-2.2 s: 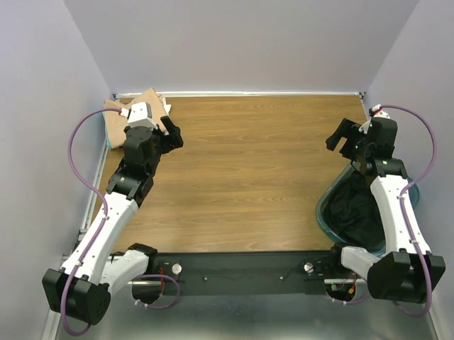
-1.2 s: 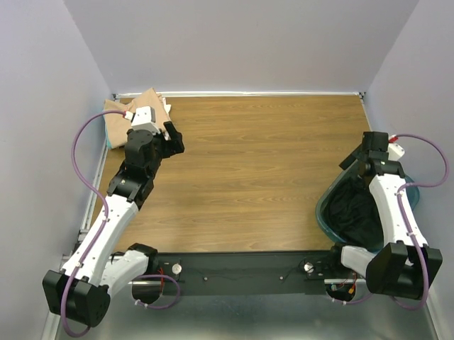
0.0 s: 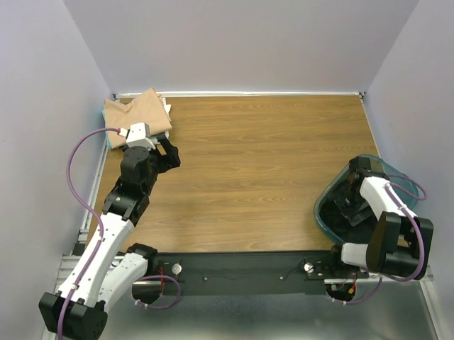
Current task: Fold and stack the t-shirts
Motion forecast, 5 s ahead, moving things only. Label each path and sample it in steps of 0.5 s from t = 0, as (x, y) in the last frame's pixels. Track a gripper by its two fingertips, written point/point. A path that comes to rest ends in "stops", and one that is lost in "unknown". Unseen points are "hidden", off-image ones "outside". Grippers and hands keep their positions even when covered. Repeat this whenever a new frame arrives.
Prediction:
black t-shirt: (355, 210) (357, 207) (367, 193) (378, 155) (374, 110) (345, 82) (258, 90) (258, 139) (260, 149) stops
robot's left gripper: (155, 152)/(176, 148) (154, 154)/(175, 149) (156, 146)/(177, 142) (157, 145)/(178, 141) (156, 145)/(177, 141) (156, 149)/(177, 144) (156, 152)/(176, 146) (156, 154)/(176, 148) (157, 157)/(177, 152) (167, 157)/(187, 153) (175, 155)/(193, 152)
robot's right gripper: (331, 210)/(345, 226) (346, 205)/(346, 205) (384, 165)/(384, 165) (412, 121)/(412, 121) (412, 60)/(412, 60) (350, 28)/(350, 28) (277, 44)/(277, 44) (273, 121)/(292, 128) (273, 151)/(292, 155) (275, 160)/(286, 162) (276, 155)/(276, 155)

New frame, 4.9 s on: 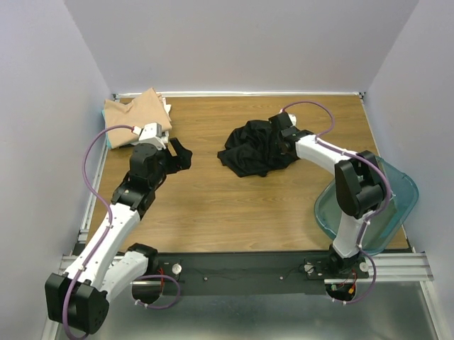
black t-shirt: (260, 149) (261, 149) (265, 149) (268, 151) (257, 138) (246, 125) (241, 121) (261, 154) stops
robot's left gripper: (172, 155)/(191, 152) (199, 151)/(215, 149) (221, 159)/(234, 158) (222, 161)/(233, 160) (231, 160)/(231, 160) (196, 116)/(196, 116) (154, 79)/(154, 79) (171, 123)/(177, 122) (192, 159)/(199, 158) (190, 155)/(196, 154) (191, 155)/(195, 155)
robot's right gripper: (274, 155)/(278, 155) (289, 143)/(289, 143) (306, 158)/(306, 158) (309, 161)/(309, 161) (309, 165)/(309, 165) (313, 135)/(313, 135) (344, 93)/(344, 93) (321, 132)/(321, 132) (309, 137)/(309, 137) (307, 142)/(307, 142) (307, 144)/(307, 144)

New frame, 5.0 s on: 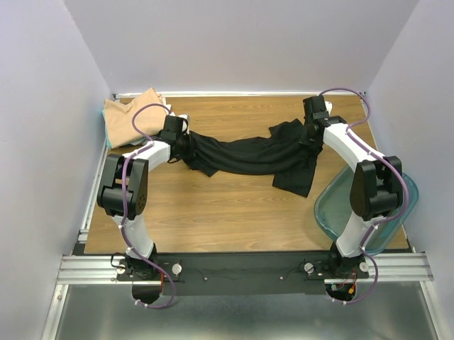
black t-shirt: (261, 154) (261, 154) (261, 154) (261, 154) (257, 151) (253, 150) (252, 150) (252, 150) (252, 150) (251, 149) (243, 125)
robot's left gripper: (191, 155)/(195, 155) (190, 158)/(195, 157) (191, 158)/(195, 157) (194, 160)/(194, 160) (176, 143)/(176, 143) (164, 149)/(164, 149) (169, 149)/(169, 149) (170, 150)/(170, 150) (170, 150)/(170, 150) (170, 150)/(170, 150) (166, 120)/(166, 120)
robot's right gripper: (307, 144)/(307, 144) (308, 144)/(308, 144) (308, 145)/(308, 145) (309, 145)/(309, 145) (324, 130)/(324, 130) (313, 126)/(318, 128) (297, 160)/(304, 163) (289, 180)/(295, 182) (285, 183)/(290, 185) (285, 180)/(285, 180) (299, 117)/(299, 117)

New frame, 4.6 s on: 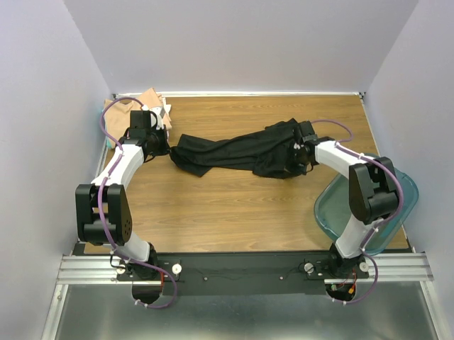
black t-shirt: (251, 149) (242, 121) (238, 97) (241, 107) (244, 124) (246, 85) (243, 108) (251, 160) (264, 186) stops
robot's left gripper: (170, 149)/(170, 149) (161, 103)/(161, 103) (121, 60)/(121, 60) (124, 47)/(124, 47) (153, 66)/(153, 66) (125, 49)/(125, 49) (78, 68)/(78, 68) (156, 82)/(157, 82) (188, 106)/(200, 108) (216, 153)/(227, 153) (218, 166)/(229, 165)
robot's right gripper: (285, 175)/(285, 175) (315, 90)/(315, 90) (376, 36)/(376, 36) (393, 21)/(393, 21) (345, 49)/(345, 49) (394, 25)/(394, 25) (453, 7)/(453, 7) (349, 43)/(349, 43) (305, 93)/(326, 97) (298, 126)/(317, 132) (288, 147)/(306, 154)

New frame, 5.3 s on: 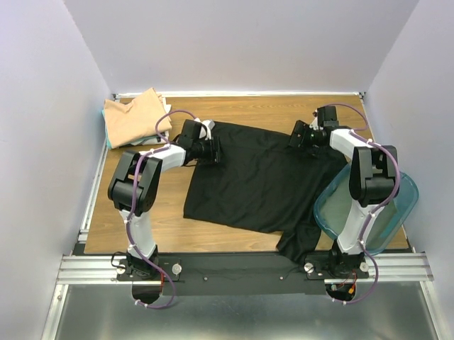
black t-shirt: (262, 181) (258, 171) (255, 158) (254, 157) (254, 157) (254, 154) (253, 149) stops
robot's left gripper: (215, 162)/(226, 161) (203, 147)/(213, 145) (200, 133)/(210, 131) (197, 134)/(208, 132) (197, 152)/(208, 150) (197, 146)/(208, 145) (195, 142)/(207, 140) (170, 149)/(181, 146) (165, 163)/(173, 161) (166, 164)/(171, 163) (168, 164)/(168, 164)
robot's right gripper: (285, 148)/(301, 155) (276, 136)/(291, 144) (270, 124)/(284, 132) (270, 120)/(284, 129) (271, 132)/(286, 139) (271, 142)/(287, 148) (270, 137)/(286, 143) (273, 134)/(289, 141) (272, 149)/(289, 155) (272, 159)/(290, 165) (270, 185)/(290, 189)

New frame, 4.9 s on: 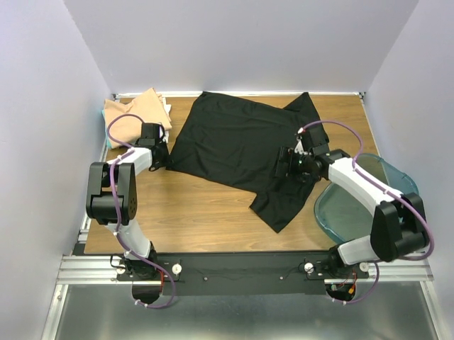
black t-shirt: (253, 149) (253, 150) (253, 150) (253, 150) (253, 151) (249, 156) (245, 156) (245, 154) (246, 149) (247, 145) (247, 143)
robot's left gripper: (167, 164)/(169, 164) (168, 167)/(168, 167) (167, 167)/(167, 167) (167, 168)/(167, 168) (166, 168)/(166, 168) (159, 168)/(159, 168) (156, 165)/(156, 165) (162, 155)/(162, 155) (167, 144)/(167, 144) (170, 133)/(170, 133) (171, 129)/(171, 129)
robot's right gripper: (271, 177)/(290, 182) (272, 210)/(288, 213) (277, 222)/(287, 224) (280, 230)/(289, 232) (282, 230)/(282, 230) (286, 238)/(286, 238) (283, 227)/(283, 227) (285, 202)/(285, 202) (293, 172)/(293, 172) (302, 156)/(302, 156) (303, 148)/(303, 148)

